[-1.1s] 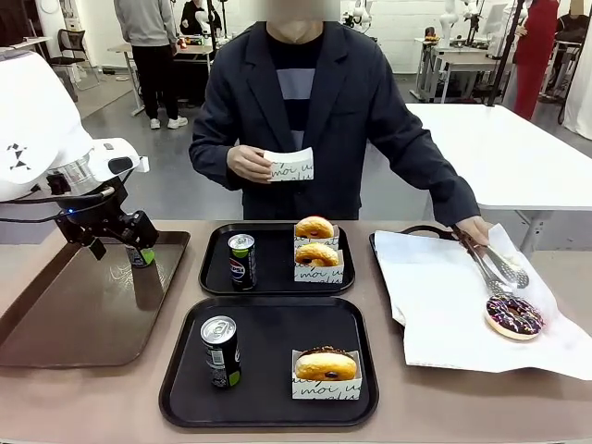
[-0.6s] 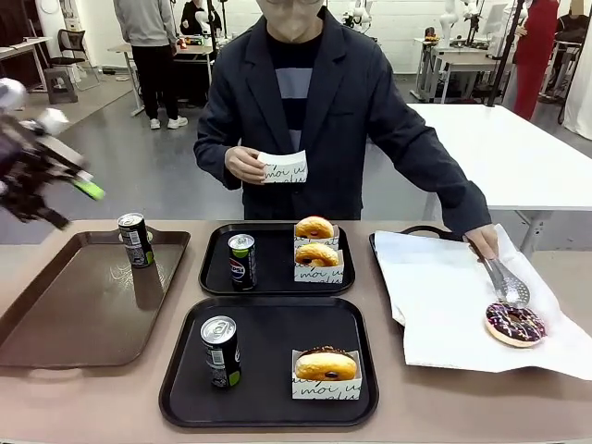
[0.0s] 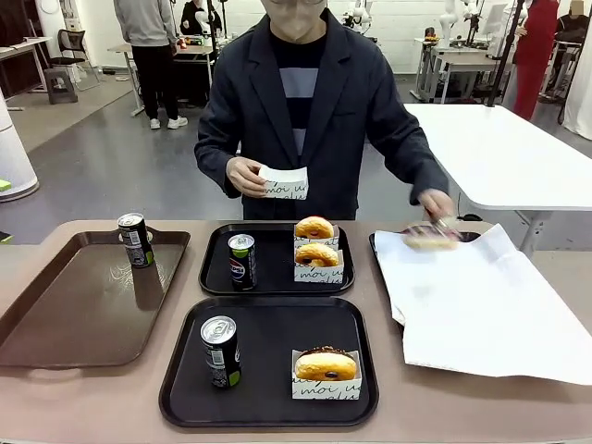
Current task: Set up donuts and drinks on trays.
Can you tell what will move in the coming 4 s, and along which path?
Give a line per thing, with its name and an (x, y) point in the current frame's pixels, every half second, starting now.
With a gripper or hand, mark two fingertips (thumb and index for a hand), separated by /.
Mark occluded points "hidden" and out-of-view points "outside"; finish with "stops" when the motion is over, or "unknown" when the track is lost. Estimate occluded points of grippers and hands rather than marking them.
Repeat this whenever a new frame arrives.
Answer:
chocolate donut with sprinkles: (431, 238) (299, 142) (279, 161) (290, 163) (305, 231) (320, 298) (323, 312) stops
white paper holder with lettering: (282, 182) (286, 176) (281, 173) (293, 179) (308, 244) (322, 310) (324, 323) stops
metal tongs: (440, 221) (346, 145) (335, 151) (354, 141) (374, 146) (395, 152) (385, 155) (367, 157) (357, 158)
hand on the left: (263, 166)/(265, 181) (265, 161)/(268, 175) (260, 159)/(265, 171) (268, 165)/(274, 174) (283, 225)/(282, 245) (299, 285)/(290, 316) outside outside outside
hand on the right: (426, 212)/(440, 218) (365, 143)/(364, 157) (352, 142)/(347, 159) (369, 148)/(365, 164) (380, 152)/(373, 166) (390, 156)/(381, 169) (378, 158)/(369, 171) (360, 160)/(353, 173) (350, 161)/(343, 174)
robot's left gripper: (6, 191)/(8, 239) (4, 207)/(14, 248) stops

